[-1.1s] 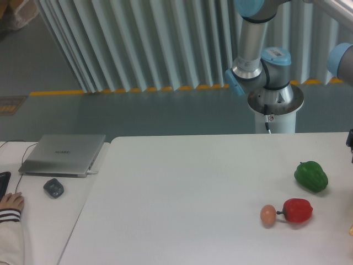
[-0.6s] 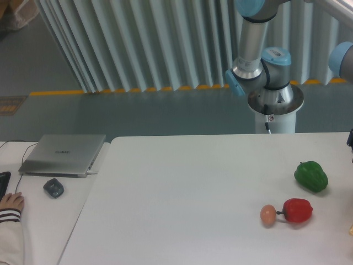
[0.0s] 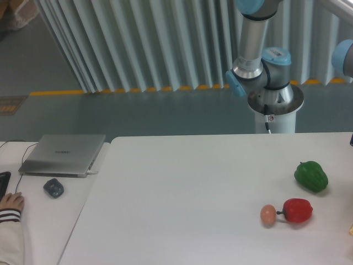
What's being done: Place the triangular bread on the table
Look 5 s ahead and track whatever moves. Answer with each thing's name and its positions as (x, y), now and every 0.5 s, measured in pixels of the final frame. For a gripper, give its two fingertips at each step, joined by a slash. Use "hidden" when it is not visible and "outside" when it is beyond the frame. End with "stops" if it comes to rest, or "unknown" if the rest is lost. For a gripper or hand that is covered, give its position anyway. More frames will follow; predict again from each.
triangular bread: hidden hidden hidden hidden hidden hidden hidden hidden (322, 192) (310, 215) (313, 236)
gripper: outside outside outside outside outside outside outside outside (318, 188)/(318, 188) (318, 216)/(318, 216) (344, 222)/(310, 206)

